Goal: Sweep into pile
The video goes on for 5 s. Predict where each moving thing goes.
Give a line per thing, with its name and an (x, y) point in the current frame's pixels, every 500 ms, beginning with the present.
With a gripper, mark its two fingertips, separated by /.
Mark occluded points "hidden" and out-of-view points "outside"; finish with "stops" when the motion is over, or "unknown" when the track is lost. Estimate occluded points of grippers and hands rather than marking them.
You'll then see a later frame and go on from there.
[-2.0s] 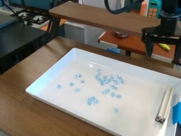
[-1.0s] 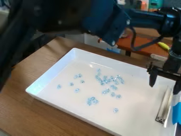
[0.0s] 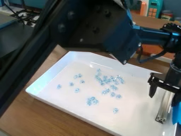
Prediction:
silver aluminum bar: (165, 105) (165, 105) (165, 105) (158, 104) (141, 97) (120, 88) (98, 84) (81, 81) (66, 78) (79, 76) (109, 88)
light blue beads: (100, 87) (100, 87) (100, 87) (100, 87) (99, 87) (96, 87) (88, 86) (79, 84) (72, 81) (70, 81) (69, 81)
black robot gripper: (151, 97)/(173, 106) (155, 100)/(172, 107) (158, 103)/(171, 108) (153, 104)/(164, 108) (137, 97)/(146, 100) (115, 87)/(124, 90) (94, 82)/(102, 85) (78, 80)/(86, 83) (63, 76)/(70, 80) (75, 74)/(84, 78) (104, 87)/(114, 91)

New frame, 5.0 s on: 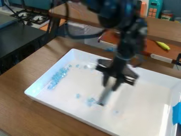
silver aluminum bar: (109, 88) (125, 106) (123, 113) (95, 103) (75, 95) (57, 86) (82, 78) (112, 81) (109, 78) (102, 77) (97, 77)
light blue beads: (69, 81) (69, 81) (69, 80) (68, 80) (65, 80) (63, 79) stops
black robot gripper: (104, 87)/(114, 91) (120, 103)/(130, 109) (119, 110)/(129, 115) (92, 100)/(101, 105) (72, 92)/(80, 97) (54, 83)/(62, 89) (78, 75)/(87, 80) (106, 80)/(116, 84) (104, 78)/(113, 81) (98, 76)/(106, 79) (93, 77)/(101, 79)

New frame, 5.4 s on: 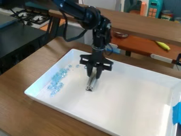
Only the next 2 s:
silver aluminum bar: (93, 78) (92, 77) (91, 76) (99, 77) (140, 87)
black robot gripper: (89, 77)/(97, 79) (88, 76)/(96, 78) (87, 74)/(95, 78) (95, 76)/(103, 79) (136, 86)/(146, 90)

